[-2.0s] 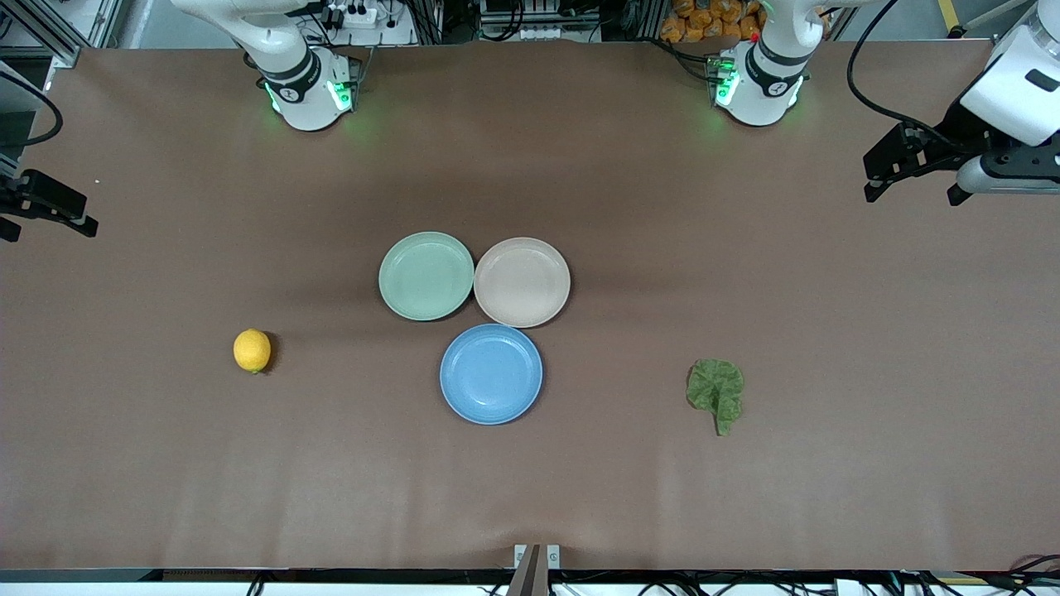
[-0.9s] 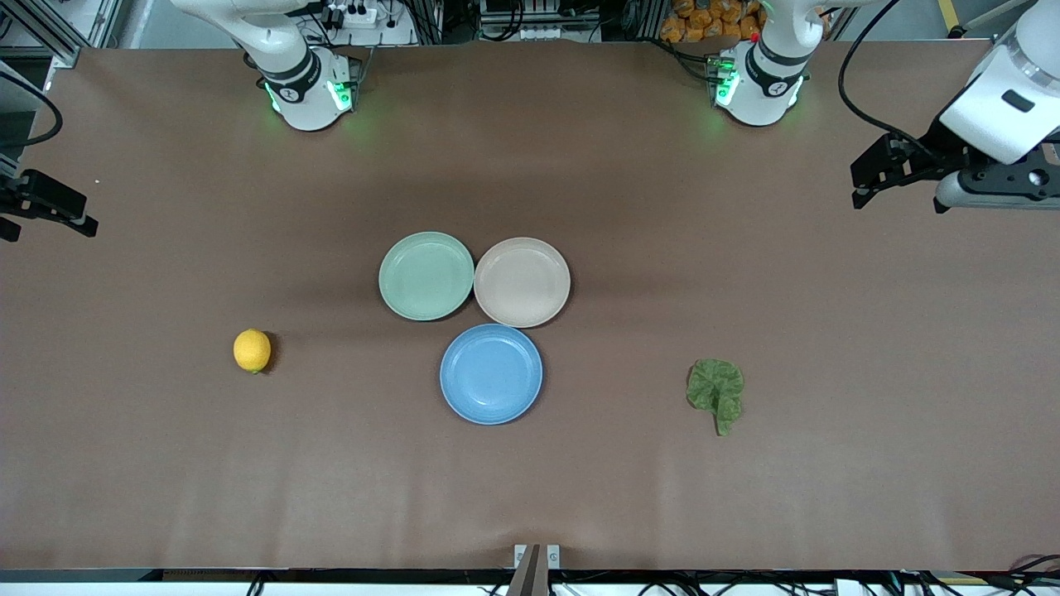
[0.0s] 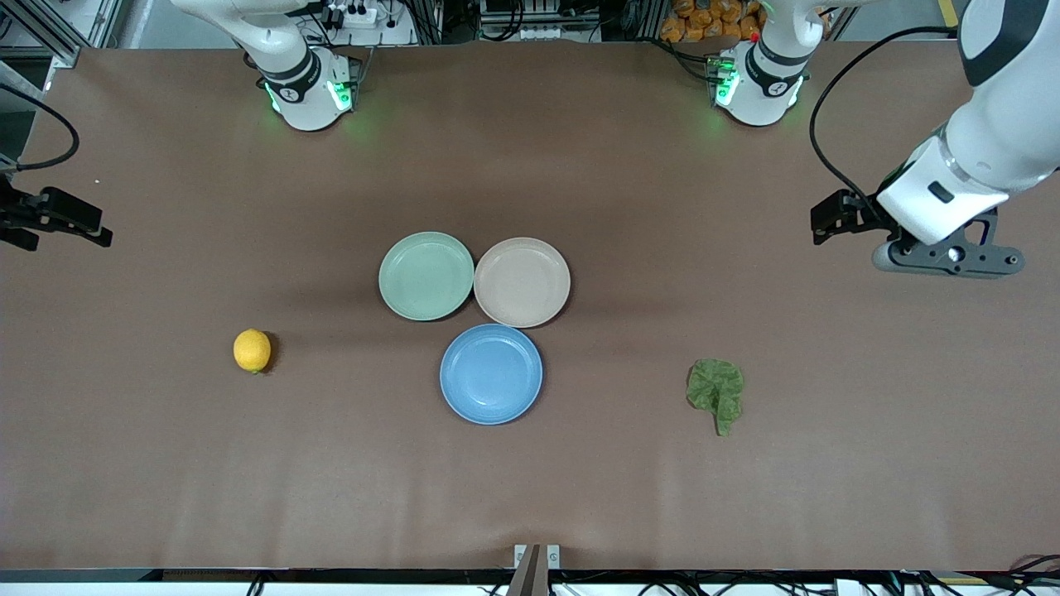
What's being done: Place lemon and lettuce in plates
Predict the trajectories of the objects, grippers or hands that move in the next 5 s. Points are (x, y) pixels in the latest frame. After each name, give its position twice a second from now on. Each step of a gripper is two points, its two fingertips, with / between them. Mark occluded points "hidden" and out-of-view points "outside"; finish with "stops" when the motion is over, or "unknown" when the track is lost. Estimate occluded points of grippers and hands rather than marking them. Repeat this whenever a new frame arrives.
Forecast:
yellow lemon: (252, 349) (252, 349) (252, 349) (252, 349) (252, 349) (252, 349) (252, 349) (252, 351) (250, 357) (245, 362) (280, 372)
robot's left gripper: (817, 241)/(884, 246) (799, 286)/(863, 292) (783, 337)/(843, 341) (752, 373)/(806, 377) (706, 388)/(757, 397) (706, 393)/(753, 406) (695, 390)/(740, 404) (692, 388)/(735, 402) (690, 391)/(727, 403) (706, 400)/(711, 401) (708, 406)/(710, 407)
robot's right gripper: (41, 245)/(108, 241) (73, 265)/(137, 260) (136, 298)/(192, 293) (188, 319)/(238, 313) (215, 329)/(262, 324) (215, 337)/(261, 332) (228, 351)/(271, 346) (239, 353)/(272, 349) (240, 357)/(269, 354) (235, 359)/(265, 356) (270, 368)/(302, 365)

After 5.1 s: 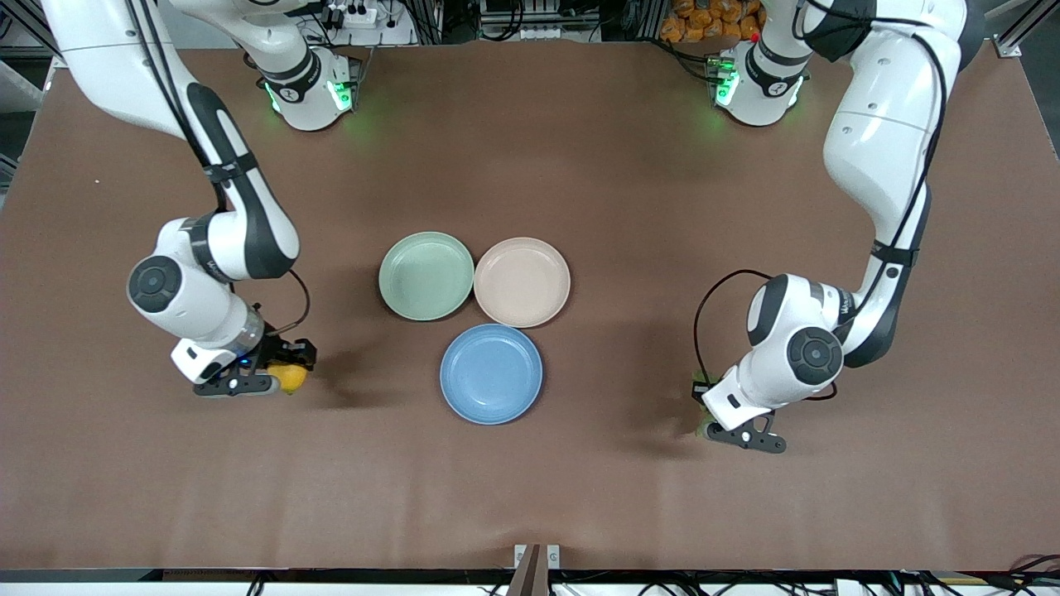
yellow lemon: (287, 374) (342, 373) (407, 381) (448, 381) (474, 377) (487, 374) stops
green lettuce leaf: (720, 404) (723, 393) (707, 380) (702, 377) (692, 362) (674, 333) (648, 305) hidden hidden hidden hidden
robot's left gripper: (709, 407)/(711, 407) (717, 395)/(719, 395) (699, 384)/(701, 384) (695, 380)/(697, 380) (688, 364)/(690, 364) (670, 340)/(672, 340) (636, 305)/(638, 305) (608, 287)/(609, 287) (587, 270)/(589, 270) (558, 263)/(560, 263) (543, 261)/(544, 261)
robot's right gripper: (280, 369)/(311, 366) (332, 367)/(363, 367) (402, 374)/(432, 377) (441, 374)/(469, 380) (470, 371)/(498, 375) (474, 368)/(507, 373) (459, 371)/(499, 383) (438, 371)/(479, 388) (363, 380)/(409, 389) (282, 364)/(333, 361) (230, 325)/(283, 321)

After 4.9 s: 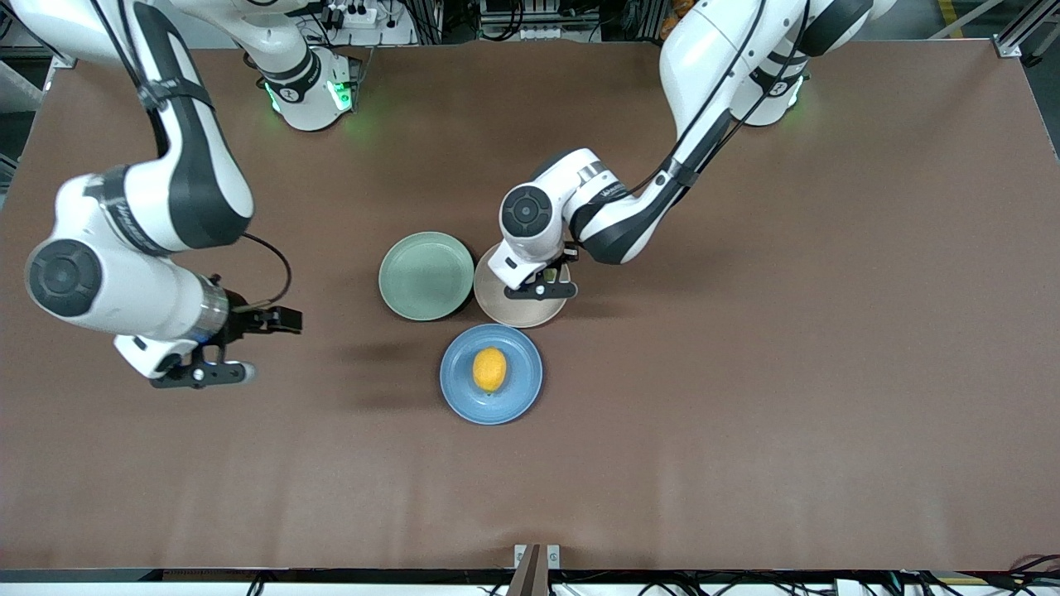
robot's left gripper: (544, 262)/(546, 262) (541, 260)/(543, 260) (518, 265)/(520, 264) (522, 272)/(524, 272) (513, 280)/(533, 278) (508, 292)/(552, 288) (596, 355)/(644, 345) (692, 377)/(743, 369) (742, 346)/(793, 337) (755, 295)/(809, 290) (793, 272)/(854, 266)
robot's right gripper: (242, 331)/(295, 327) (167, 295)/(225, 295) (120, 273)/(183, 276) (84, 250)/(151, 255) (62, 247)/(130, 253) (52, 243)/(121, 250) stops

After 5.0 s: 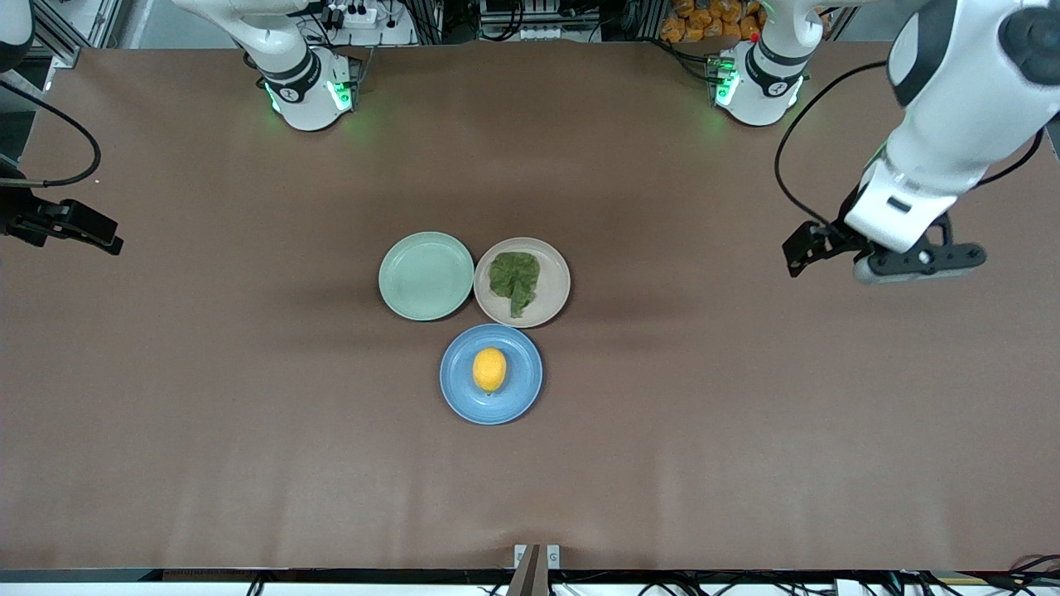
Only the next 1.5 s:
robot's left gripper: (793, 272)/(853, 267) (813, 231)/(880, 231) (832, 194)/(904, 197) (838, 186)/(909, 190)

